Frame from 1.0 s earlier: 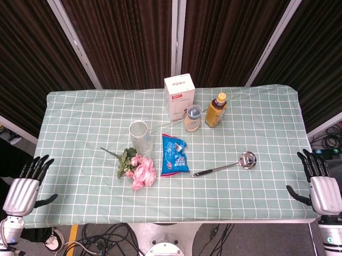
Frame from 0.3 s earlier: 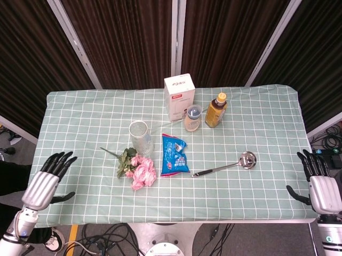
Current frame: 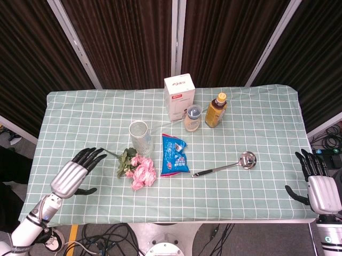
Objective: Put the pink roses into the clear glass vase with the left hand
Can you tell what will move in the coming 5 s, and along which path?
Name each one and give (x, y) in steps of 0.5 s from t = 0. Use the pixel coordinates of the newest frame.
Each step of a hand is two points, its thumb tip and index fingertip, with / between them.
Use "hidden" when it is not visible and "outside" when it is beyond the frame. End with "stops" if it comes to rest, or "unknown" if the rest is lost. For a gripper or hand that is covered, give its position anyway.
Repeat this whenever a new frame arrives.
pink rose bouquet: (136, 168) (136, 168) (136, 168) (136, 168) (134, 169) (131, 169) (120, 171) (95, 159) (68, 128) (59, 103) (84, 88)
left robot hand: (97, 189)/(106, 155) (120, 186)/(136, 155) (131, 189)/(149, 161) (134, 188)/(153, 162) (134, 189)/(155, 163) (132, 189)/(152, 165) (126, 189)/(142, 168) (107, 176)/(119, 156) (88, 139)/(83, 118) (77, 103)/(56, 83) (95, 81)/(73, 63)
right robot hand: (285, 186)/(296, 153) (280, 187)/(288, 154) (282, 186)/(291, 154) (284, 186)/(293, 154) (285, 185)/(294, 154) (286, 185)/(295, 155) (290, 186)/(299, 155) (291, 187)/(300, 156) (289, 188)/(298, 157) (287, 188)/(294, 157) (289, 188)/(297, 157)

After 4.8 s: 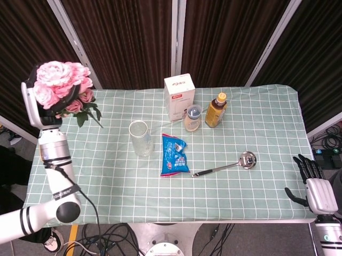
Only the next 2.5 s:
pink rose bouquet: (66, 90) (110, 84) (121, 98) (135, 111) (141, 116) (142, 116)
left robot hand: (80, 85)/(55, 65) (119, 76)/(99, 61) (133, 94)/(113, 74) (132, 111)/(116, 83) (112, 113)/(92, 80) (82, 130)/(64, 98)
right robot hand: (285, 188)/(293, 157) (294, 187)/(304, 156) stops

